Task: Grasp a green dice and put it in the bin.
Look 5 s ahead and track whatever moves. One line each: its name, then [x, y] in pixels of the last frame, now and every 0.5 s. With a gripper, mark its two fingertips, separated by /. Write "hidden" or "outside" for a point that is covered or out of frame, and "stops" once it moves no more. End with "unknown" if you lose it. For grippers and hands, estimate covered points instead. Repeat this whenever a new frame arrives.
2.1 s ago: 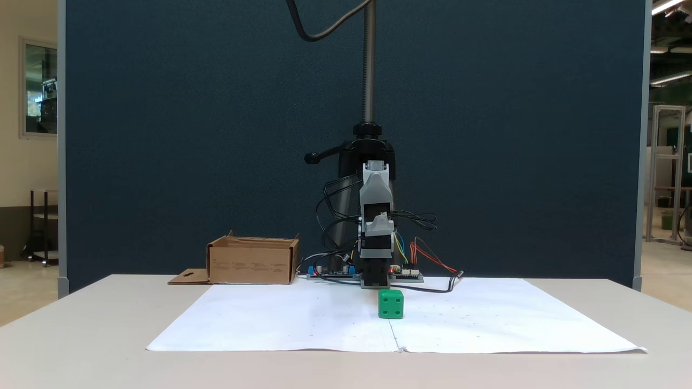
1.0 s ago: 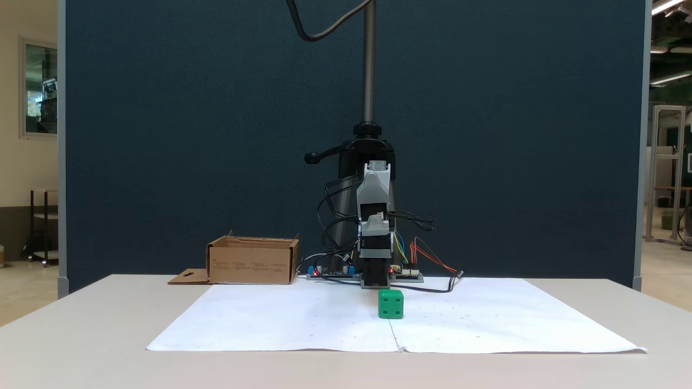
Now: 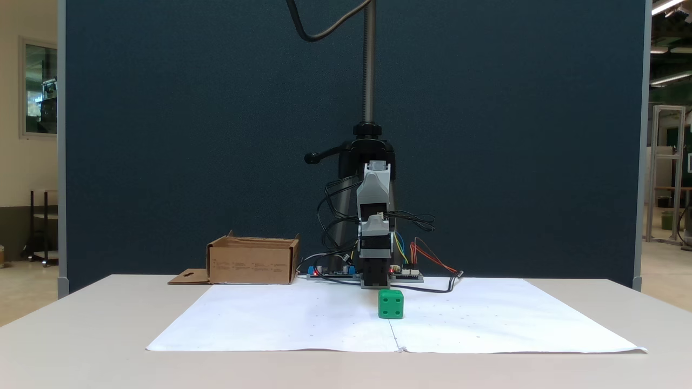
gripper: [373, 174]/[375, 208] [374, 175]/[376, 208] [373, 192]/[376, 227] [378, 166]/[380, 202] [386, 171]/[387, 198] [382, 204]/[382, 211] [380, 216]/[381, 218] [375, 238]/[378, 234] [379, 243]/[380, 241] [396, 256]/[392, 252] [396, 256]/[392, 256]

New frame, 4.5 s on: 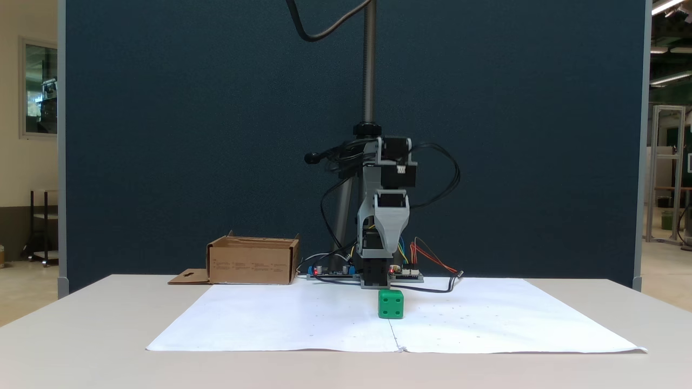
gripper: [396, 256]/[392, 252] [396, 256]/[392, 256] [396, 276]/[393, 273] [394, 288]/[392, 285] [392, 297]/[390, 293] [390, 299]/[390, 295] [391, 310]/[390, 305] [392, 315]/[391, 310] [392, 315]/[391, 309] [393, 320]/[392, 314] [392, 322]/[391, 316]

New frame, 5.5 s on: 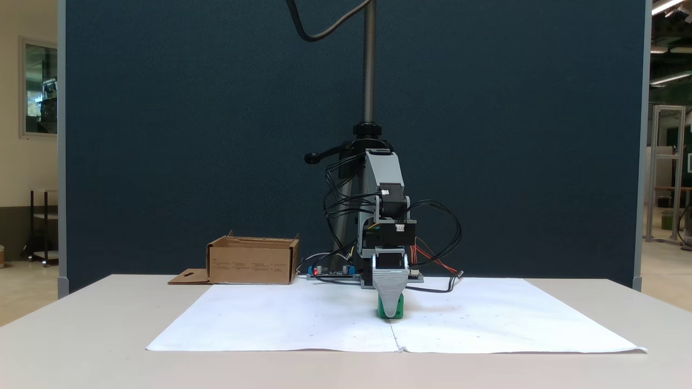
green dice: [390, 304] [390, 303] [388, 288] [370, 227] [318, 221] [267, 215] hidden hidden hidden hidden hidden
gripper: [392, 322]/[391, 316] [390, 322]/[389, 317] [388, 317]/[388, 315] [365, 219]/[366, 229] [244, 197]/[257, 206] [237, 222]/[251, 227] [240, 225]/[255, 229] [230, 218]/[250, 225] [224, 169]/[251, 191] [307, 202]/[323, 226] [378, 192]/[380, 225]

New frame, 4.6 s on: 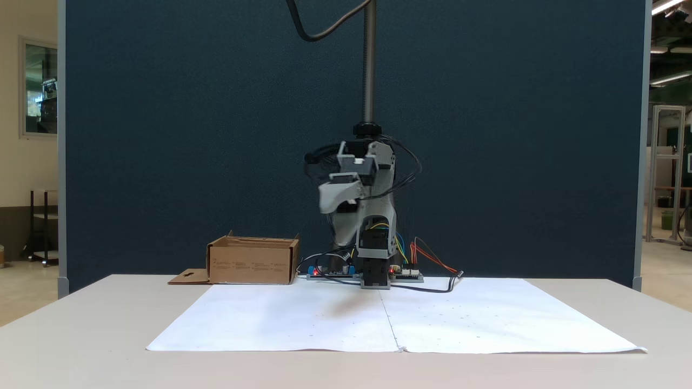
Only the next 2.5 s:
gripper: [327, 211]/[339, 235] [379, 191]/[381, 224] [383, 213]/[384, 247] [381, 226]/[383, 259] [380, 178]/[383, 211] [380, 166]/[383, 197]

